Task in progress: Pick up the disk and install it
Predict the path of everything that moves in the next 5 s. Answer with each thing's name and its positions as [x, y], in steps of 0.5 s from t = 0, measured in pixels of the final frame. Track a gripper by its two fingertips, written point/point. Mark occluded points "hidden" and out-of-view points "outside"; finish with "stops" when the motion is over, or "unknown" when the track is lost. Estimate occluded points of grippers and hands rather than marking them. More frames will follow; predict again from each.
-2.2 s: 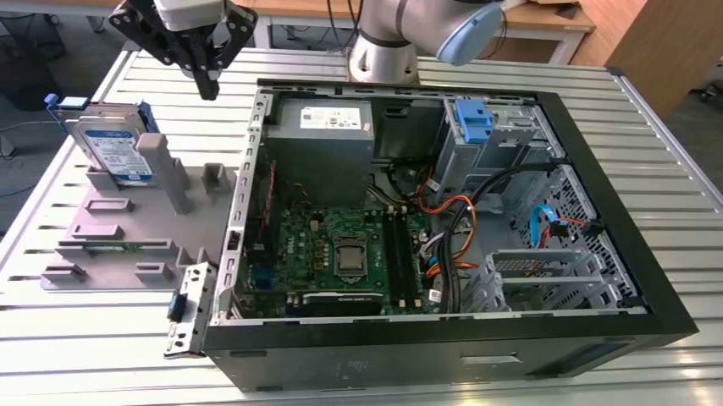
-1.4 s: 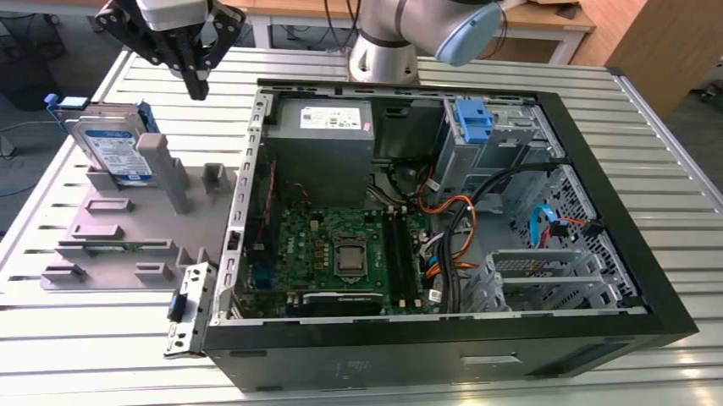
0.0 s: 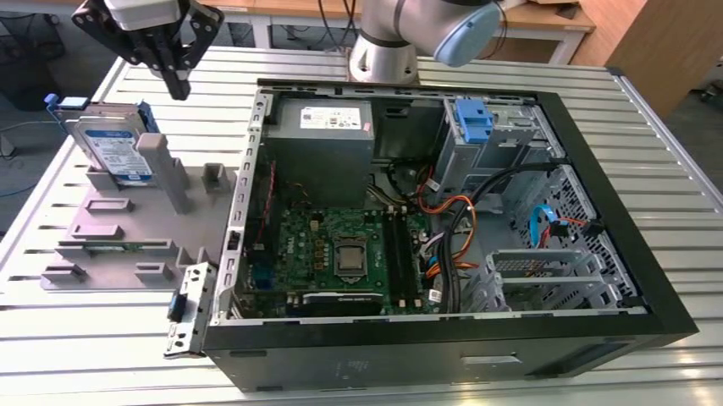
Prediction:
black robot gripper: [176, 97]/[184, 97] [169, 97]/[177, 97] [162, 97]/[170, 97] [156, 97]/[164, 97] [149, 97]/[157, 97] [142, 97]/[150, 97] [135, 97]/[143, 97] [128, 97]/[136, 97] [120, 97]/[128, 97] [113, 97]/[121, 97] [105, 97]/[113, 97]

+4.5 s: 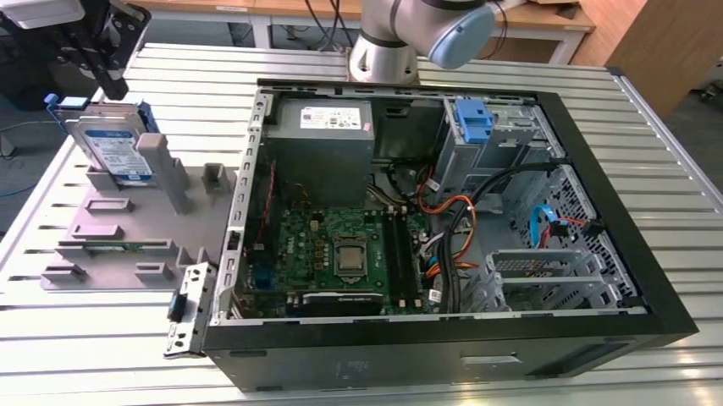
black robot gripper: [113, 97]/[121, 97] [105, 97]/[113, 97] [99, 97]/[107, 97] [93, 97]/[101, 97] [87, 97]/[95, 97] [88, 96]/[96, 96] stops

